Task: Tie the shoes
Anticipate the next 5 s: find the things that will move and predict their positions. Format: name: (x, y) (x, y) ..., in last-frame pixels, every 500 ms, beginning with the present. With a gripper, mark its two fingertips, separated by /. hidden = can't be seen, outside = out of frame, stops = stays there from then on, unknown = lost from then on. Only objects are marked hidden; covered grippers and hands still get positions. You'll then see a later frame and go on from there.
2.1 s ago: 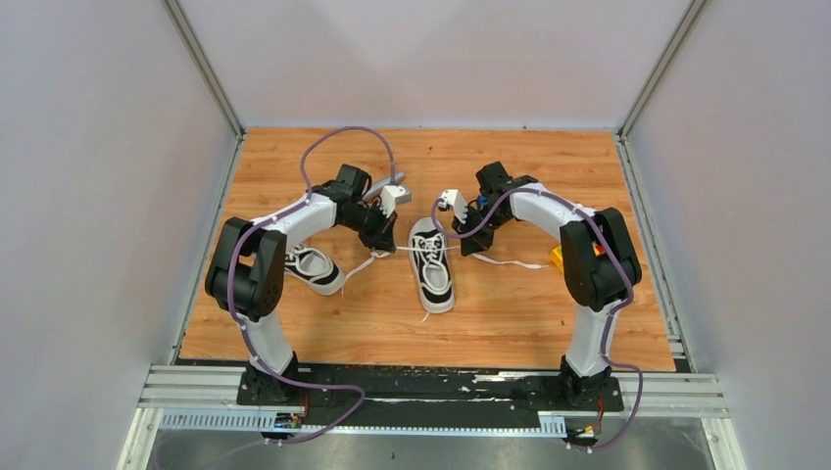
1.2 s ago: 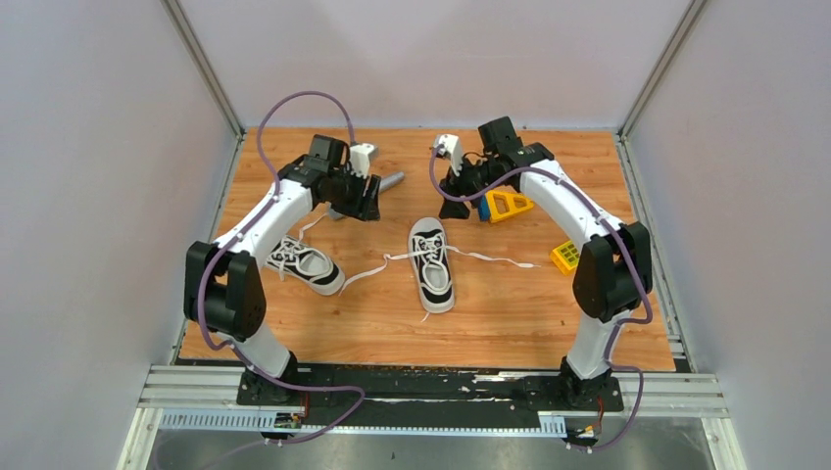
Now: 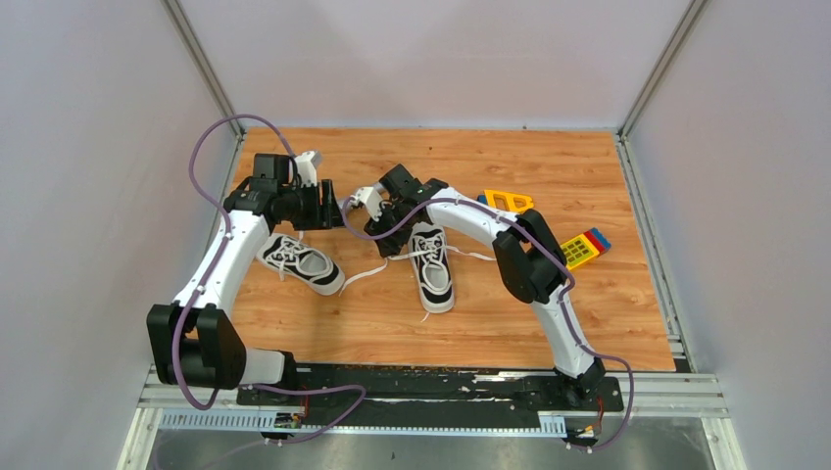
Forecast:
robot's left gripper: (329, 224)/(345, 223) (329, 224)/(345, 223) (329, 222)/(346, 221) (353, 234)/(366, 238) (401, 219)/(411, 229) (402, 219)/(412, 231) (412, 224)/(417, 233) (420, 223)/(420, 223) (414, 234)/(414, 234) stops
robot's right gripper: (383, 256)/(388, 245) (384, 261)/(389, 250) (388, 259)/(389, 257) (388, 234)/(389, 233) (405, 221)/(405, 220) (414, 218)/(414, 218) (418, 224)/(418, 224) (418, 227)/(418, 226) (423, 220)/(423, 219) stops

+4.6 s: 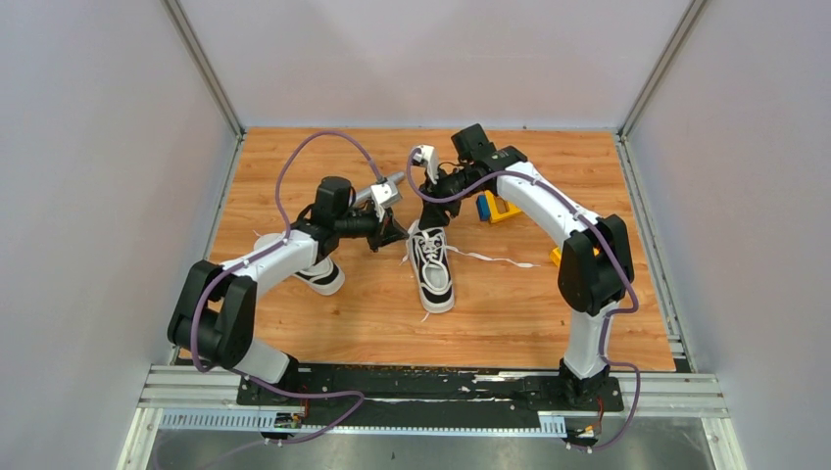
robot's left gripper: (409, 236)/(409, 236) (409, 235)/(409, 235) (409, 236)/(409, 236) (416, 239)/(416, 239) (420, 238)/(422, 241) (406, 231)/(416, 243) (417, 220)/(428, 239) (428, 229)/(433, 238) (432, 244)/(436, 251) stops

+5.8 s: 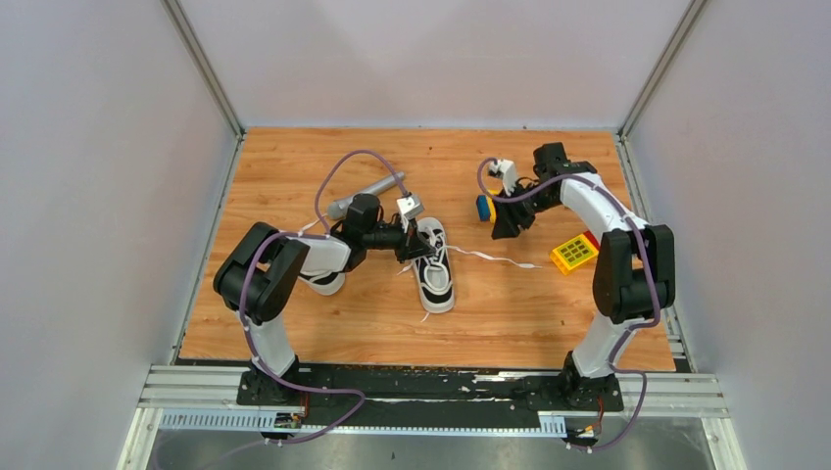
robot's right gripper: (491, 237)/(497, 229) (505, 263)/(509, 251) (488, 221)/(488, 221) (440, 206)/(441, 206) (429, 207)/(429, 207) (431, 221)/(431, 221) (437, 251)/(437, 251) (442, 262)/(442, 262) (459, 269)/(459, 269) (466, 277)/(466, 277) (439, 263)/(439, 263)

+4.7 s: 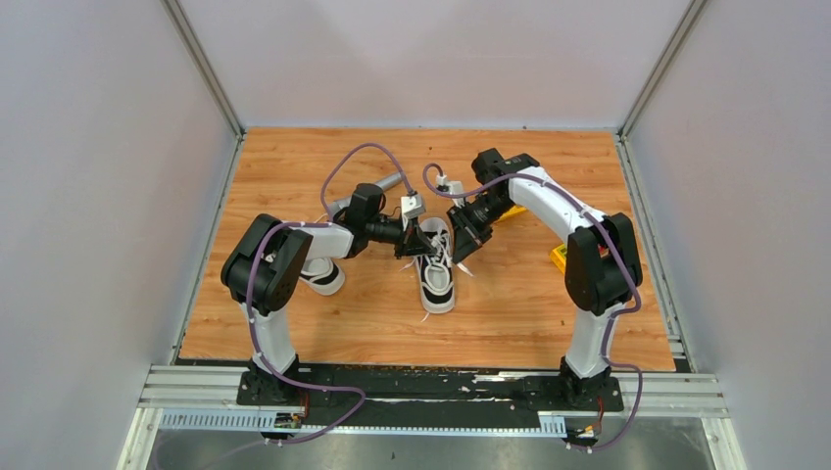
robot's right gripper: (454, 262)/(454, 262) (435, 264)/(435, 264) (441, 279)/(442, 279) (459, 292)/(459, 291) (468, 277)/(471, 266) (443, 244)/(444, 239) (433, 251)/(434, 246) (433, 254)/(434, 249) (442, 247)/(443, 244) (434, 255)/(434, 251) (432, 252)/(432, 252)

